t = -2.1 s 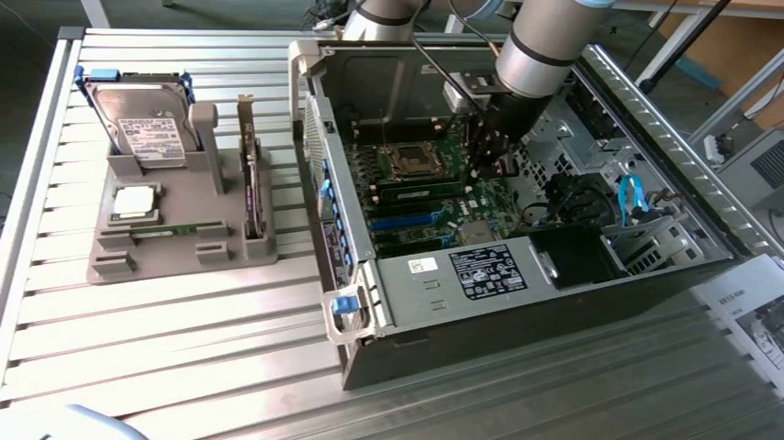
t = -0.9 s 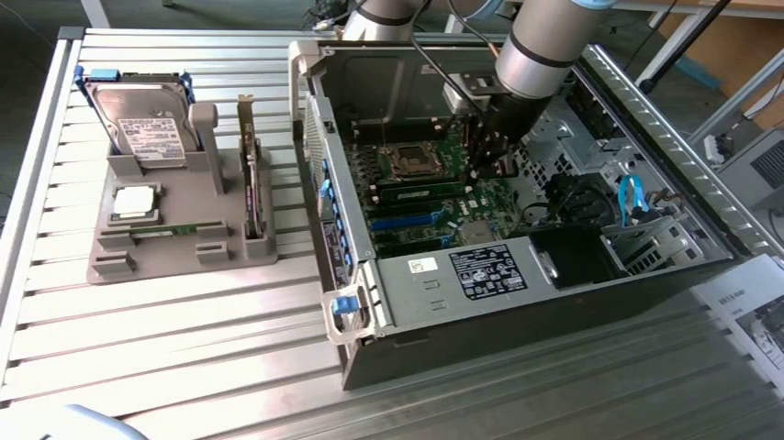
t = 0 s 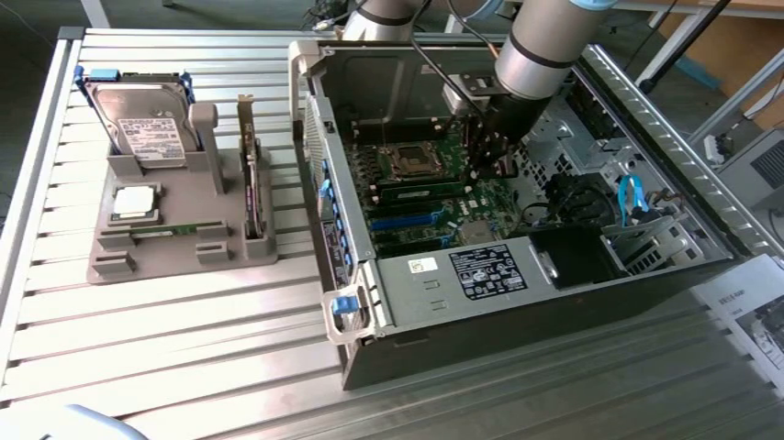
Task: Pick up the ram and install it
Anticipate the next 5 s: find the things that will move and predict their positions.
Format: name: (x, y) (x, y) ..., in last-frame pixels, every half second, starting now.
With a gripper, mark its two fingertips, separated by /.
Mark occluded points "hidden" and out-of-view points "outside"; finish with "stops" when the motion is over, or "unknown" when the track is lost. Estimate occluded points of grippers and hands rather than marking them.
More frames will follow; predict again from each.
gripper: (468, 182)/(468, 182) (468, 182)/(468, 182) (468, 182)/(468, 183) (468, 183)/(468, 183) (468, 183)/(468, 183) (469, 181)/(469, 181) (471, 176)/(471, 176) (473, 172)/(473, 172) stops

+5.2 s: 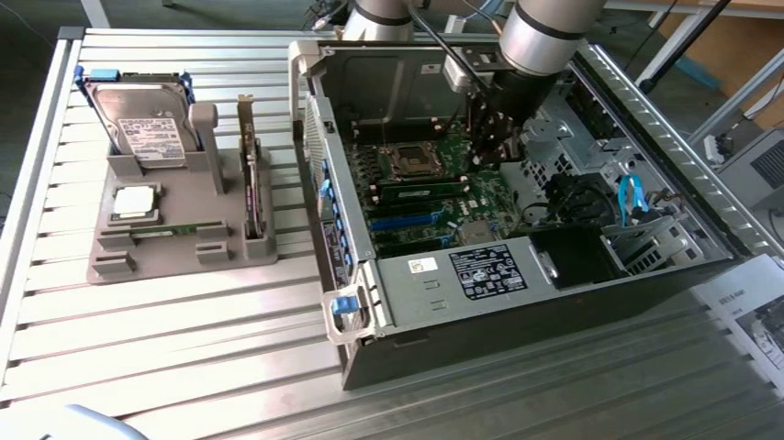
gripper: (472, 168)/(472, 168) (462, 169)/(462, 169) (452, 170)/(452, 170) (441, 171)/(441, 171) (430, 172)/(430, 172) (424, 173)/(424, 173) (419, 173)/(419, 173) (417, 173)/(417, 174) (417, 175)/(417, 175) (415, 179)/(415, 179) (414, 182)/(414, 182)

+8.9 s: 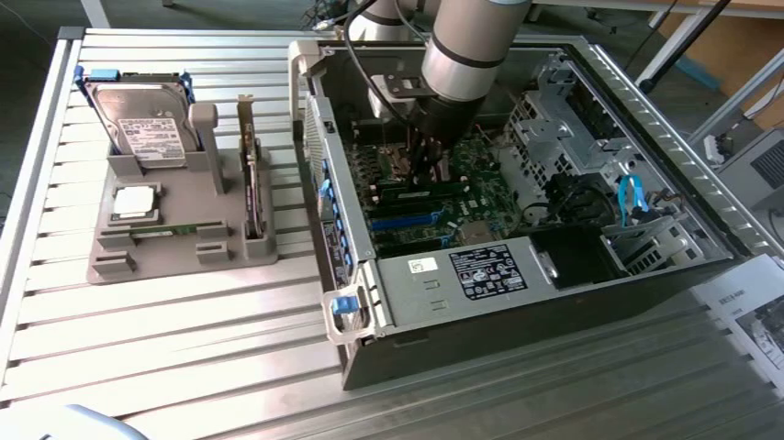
gripper: (413, 188)/(413, 188) (413, 189)/(413, 189) (413, 189)/(413, 189) (413, 189)/(413, 190) (413, 190)/(413, 190) (413, 187)/(413, 187) (414, 184)/(414, 184) (415, 181)/(415, 181) (413, 181)/(413, 182) (404, 182)/(404, 182) (395, 183)/(395, 183)

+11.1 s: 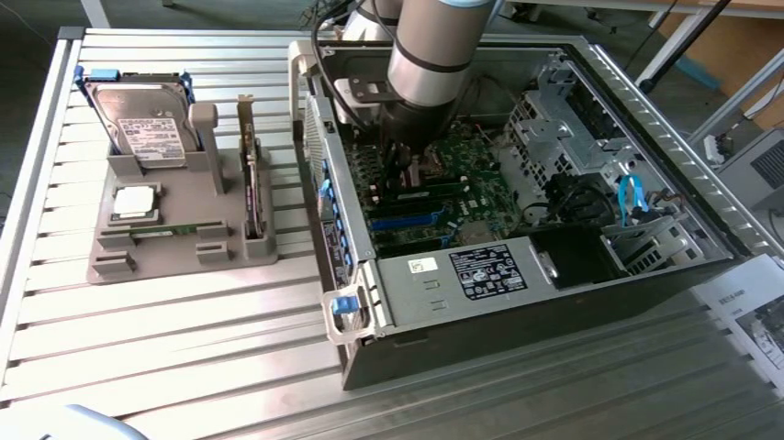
gripper: (388, 193)/(388, 193) (388, 193)/(388, 193) (388, 193)/(388, 193) (388, 194)/(388, 194) (388, 194)/(388, 194) (388, 193)/(388, 193) (389, 189)/(389, 189) (390, 184)/(390, 184) (392, 178)/(392, 178) (394, 170)/(394, 170) (395, 165)/(395, 165)

